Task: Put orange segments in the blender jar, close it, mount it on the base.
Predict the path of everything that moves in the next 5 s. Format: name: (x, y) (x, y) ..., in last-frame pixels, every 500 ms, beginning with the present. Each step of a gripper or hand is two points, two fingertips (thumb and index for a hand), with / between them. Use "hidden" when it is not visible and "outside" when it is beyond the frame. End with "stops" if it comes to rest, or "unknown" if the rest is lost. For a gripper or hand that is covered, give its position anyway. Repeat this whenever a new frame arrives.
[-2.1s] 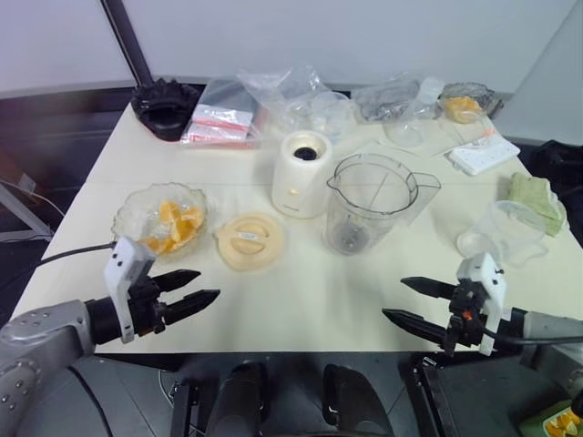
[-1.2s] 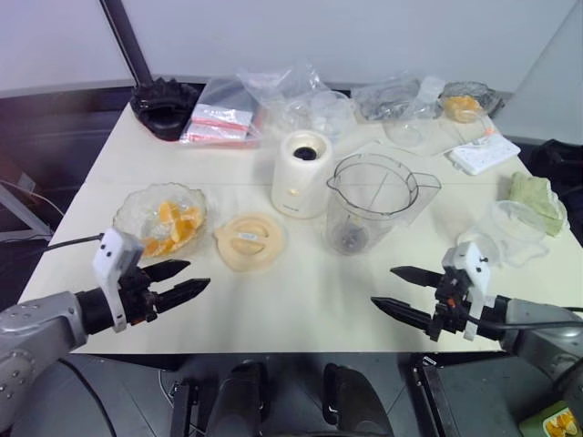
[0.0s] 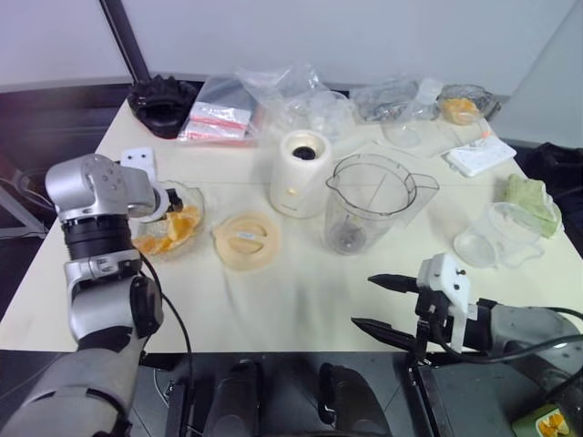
orange segment: (180, 229) (180, 229) (176, 220) (208, 173) (303, 88) (370, 160) (374, 214) (365, 237) (356, 239) (353, 239) (348, 238)
clear plastic measuring cup: (501, 235) (501, 235) (501, 235) (501, 235) (501, 235) (501, 235) (501, 235) (501, 235) (493, 232) (488, 229) (479, 225)
peach blender lid: (249, 241) (249, 241) (249, 241) (249, 241) (249, 241) (249, 241) (249, 242) (250, 242) (245, 244) (242, 245) (237, 246)
clear blender jar: (367, 204) (367, 204) (367, 204) (367, 204) (367, 204) (367, 204) (367, 204) (367, 204) (361, 204) (357, 203) (352, 202)
left gripper: (171, 192)/(180, 205) (177, 211)/(188, 220) (179, 213)/(191, 216) (210, 168)/(219, 172) (299, 84)/(305, 90) (364, 150)/(371, 162) (353, 162)/(364, 187) (309, 144)/(327, 183) (288, 186)/(303, 229) (286, 195)/(302, 239) (284, 197)/(300, 239)
right gripper: (367, 279)/(351, 319) (368, 278)/(349, 316) (364, 273)/(345, 312) (380, 272)/(358, 306) (425, 275)/(398, 298) (447, 263)/(413, 281) (488, 264)/(452, 275) (549, 269)/(514, 272) (557, 250)/(521, 257) (547, 242)/(513, 250) (527, 236)/(497, 240)

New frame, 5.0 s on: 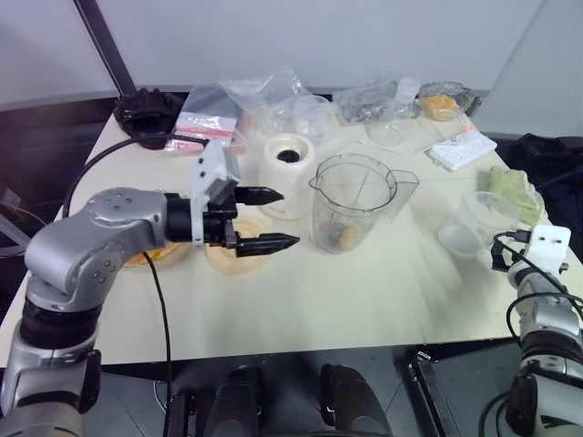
clear plastic measuring cup: (479, 225) (480, 223) (474, 196) (451, 125) (403, 136) (400, 136) (408, 140) (455, 160) (503, 180) (475, 217) (465, 223)
left gripper: (284, 197)/(300, 239) (279, 200)/(296, 242) (276, 197)/(292, 239) (268, 193)/(282, 233) (270, 192)/(284, 232) (271, 193)/(286, 232) (272, 194)/(288, 232) (276, 192)/(294, 230) (280, 191)/(299, 229) (282, 226)/(298, 266) (285, 221)/(302, 261)
right gripper: (527, 236)/(497, 240) (514, 231)/(502, 233) (510, 199)/(500, 201) (491, 117)/(483, 123) (428, 86)/(424, 94) (422, 84)/(418, 91) (426, 91)/(423, 98) (477, 137)/(471, 142) (528, 183)/(518, 187) (504, 222)/(493, 225) (493, 227)/(481, 229)

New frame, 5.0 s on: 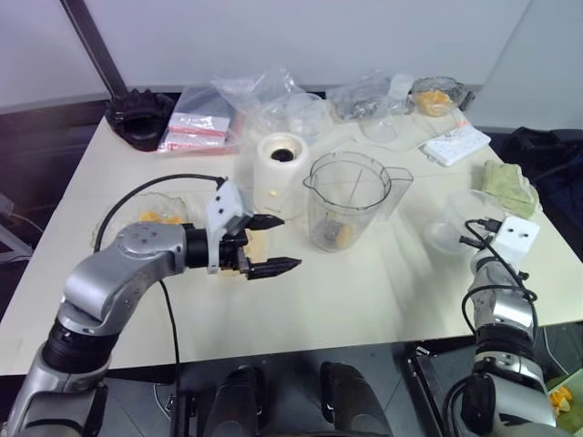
orange segment: (345, 237) (345, 237) (347, 237) (349, 237) (352, 238) (356, 238) stops
peach blender lid: (234, 249) (234, 249) (236, 247) (237, 246) (239, 245) (243, 247) (264, 236) (311, 208) (358, 180) (375, 177) (371, 180)
clear blender jar: (345, 201) (345, 201) (349, 201) (353, 202) (357, 202) (361, 203) stops
left gripper: (285, 221)/(302, 261) (282, 220)/(300, 259) (266, 221)/(279, 255) (246, 222)/(255, 250) (233, 224)/(237, 246) (244, 231)/(247, 247) (269, 223)/(269, 236) (316, 194)/(316, 208) (364, 165)/(362, 180) (383, 160)/(380, 176) (380, 162)/(375, 178)
right gripper: (493, 227)/(481, 229) (505, 229)/(472, 238) (480, 243)/(446, 255) (448, 259)/(413, 275) (421, 272)/(386, 291) (419, 269)/(383, 287) (421, 265)/(385, 281) (429, 259)/(391, 272) (438, 253)/(397, 263) (440, 246)/(398, 253) (435, 237)/(392, 242)

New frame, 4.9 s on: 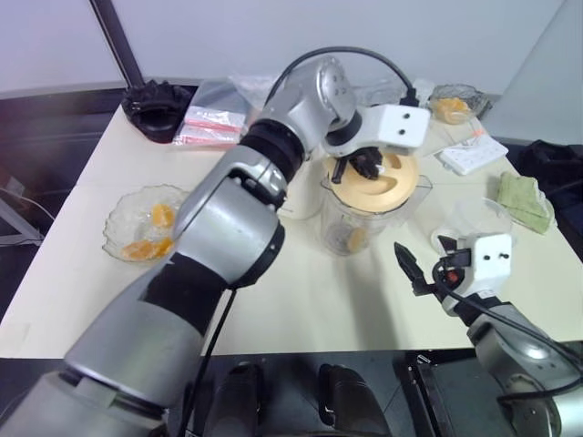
orange segment: (357, 239) (355, 239) (352, 240) (350, 240) (350, 240) (350, 240) (350, 240) (348, 239) (352, 240) (405, 120) (312, 117)
clear plastic measuring cup: (472, 229) (471, 229) (469, 229) (467, 229) (467, 229) (466, 228) (465, 228) (465, 226) (468, 226) (463, 221) hidden
peach blender lid: (373, 179) (366, 183) (361, 187) (355, 191) (356, 189) (357, 185) (356, 183) (353, 183) (359, 186) (432, 18) (320, 6)
clear blender jar: (363, 204) (360, 205) (356, 206) (353, 207) (353, 207) (353, 207) (353, 207) (350, 205) (355, 207) (417, 73) (311, 66)
left gripper: (381, 162)/(376, 178) (375, 166)/(371, 183) (369, 172)/(365, 188) (363, 178)/(360, 194) (363, 175)/(362, 191) (363, 172)/(364, 187) (362, 168)/(364, 187) (394, 100)/(403, 134) (305, 73)/(322, 100) (237, 157)/(260, 178) (201, 167)/(227, 186)
right gripper: (437, 236)/(394, 242) (430, 225)/(391, 230) (424, 210)/(391, 216) (418, 195)/(390, 201) (411, 197)/(390, 204) (405, 199)/(390, 205) (402, 200)/(390, 205) (401, 197)/(390, 201) (406, 199)/(395, 204) (483, 52)/(471, 58) (364, 53)/(354, 59)
human hand: outside outside outside outside outside (497, 141)/(492, 151) (468, 139)/(463, 150) (457, 126)/(452, 137) outside outside outside

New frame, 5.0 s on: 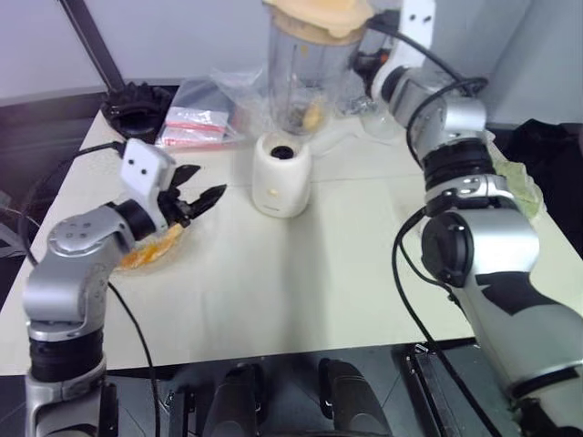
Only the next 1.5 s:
orange segment: (312, 117) (291, 133) (293, 139) (295, 146)
peach blender lid: (320, 6) (282, 33) (283, 43) (283, 53)
clear blender jar: (311, 66) (283, 89) (285, 95) (286, 101)
left gripper: (201, 167)/(227, 186) (189, 159)/(217, 178) (193, 159)/(220, 177) (197, 158)/(224, 176)
right gripper: (364, 53)/(354, 59) (337, 67)/(326, 73) (347, 77)/(324, 90) (356, 87)/(322, 107)

